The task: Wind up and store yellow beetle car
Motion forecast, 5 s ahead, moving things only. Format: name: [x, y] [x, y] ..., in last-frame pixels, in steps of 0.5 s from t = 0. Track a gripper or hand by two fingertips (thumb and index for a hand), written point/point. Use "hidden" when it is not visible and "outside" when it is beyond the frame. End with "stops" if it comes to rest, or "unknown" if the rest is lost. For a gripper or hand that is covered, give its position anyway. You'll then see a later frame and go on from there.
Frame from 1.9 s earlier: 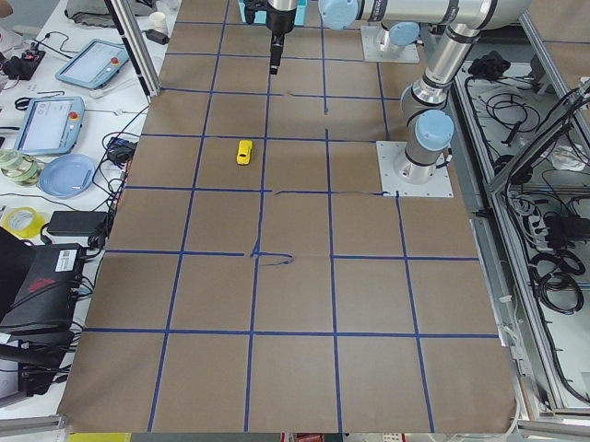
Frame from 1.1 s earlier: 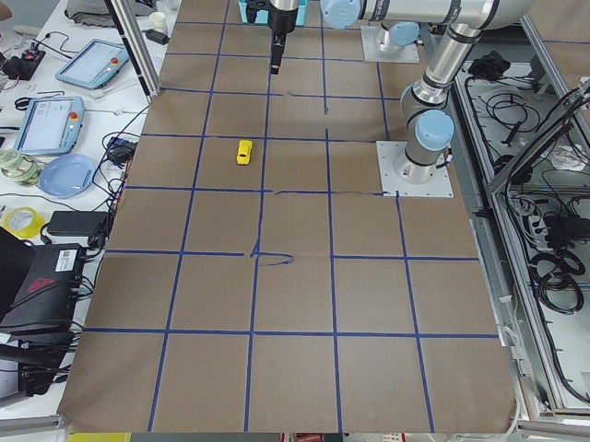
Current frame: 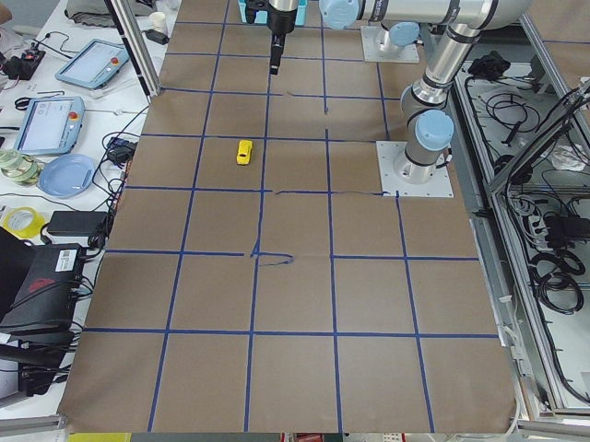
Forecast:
robot's left gripper: [274, 75]/[276, 57] [273, 76]/[276, 58] [274, 75]/[277, 57] [269, 77]/[276, 59] [252, 98]/[270, 84] [241, 115]/[264, 107] [230, 133]/[254, 131] [231, 146]/[253, 145] [232, 149]/[254, 148] stops

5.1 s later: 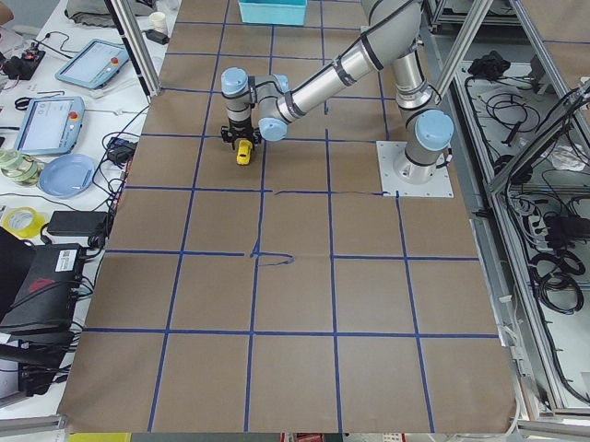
yellow beetle toy car: [244, 152] [243, 156] [243, 159] [242, 167] [242, 176] [242, 178] [243, 168] hidden hidden hidden hidden
robot's left gripper: [235, 148]/[254, 149] [238, 150]/[249, 150] [238, 155]/[249, 155] [238, 166]/[249, 166] [238, 177]/[249, 177] [238, 180]/[249, 180] [231, 178]/[255, 177] [229, 169]/[253, 168] [228, 135]/[252, 130] [236, 115]/[257, 104] [250, 100]/[262, 83]

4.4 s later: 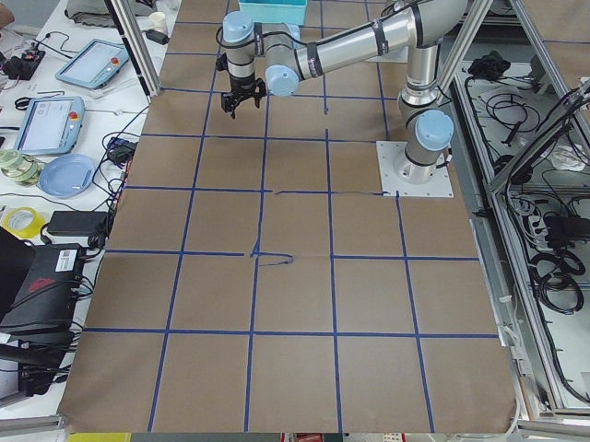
robot's left gripper: [235, 117]/[257, 108] [248, 102]/[261, 86] [266, 89]/[272, 71] [274, 83]/[278, 66] [279, 83]/[282, 65] [282, 84]/[283, 66] [277, 84]/[278, 66] [271, 84]/[272, 66] stops
robot's right gripper: outside outside outside outside [269, 13]/[256, 4] [267, 21]/[249, 17] [264, 23]/[246, 22] [265, 26]/[249, 26] [261, 28]/[252, 28] [253, 15]/[244, 15] outside

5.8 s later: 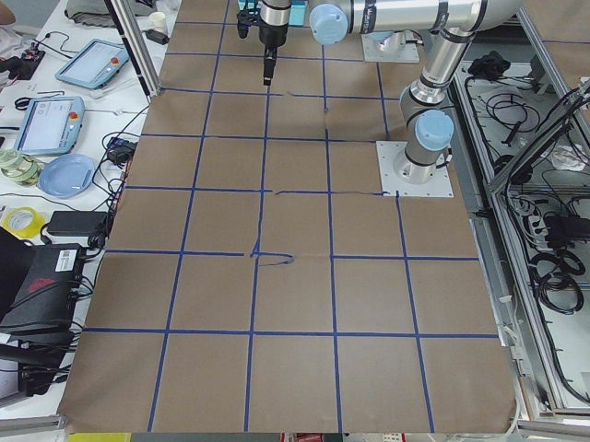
robot's right gripper: outside [286, 6]/[278, 6] outside outside outside outside outside outside stops

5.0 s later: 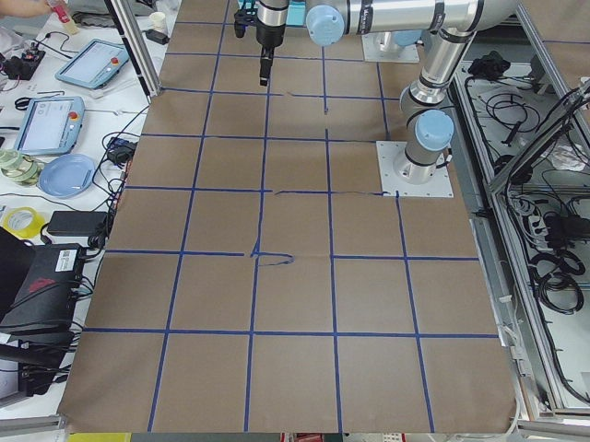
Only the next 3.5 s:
human hand: [55, 10]/[65, 5] [57, 13]/[70, 9] [59, 15]/[74, 13] [55, 11]/[68, 8] [51, 7]/[61, 4] [51, 7]/[60, 3] [53, 9]/[63, 4] [54, 11]/[65, 6]

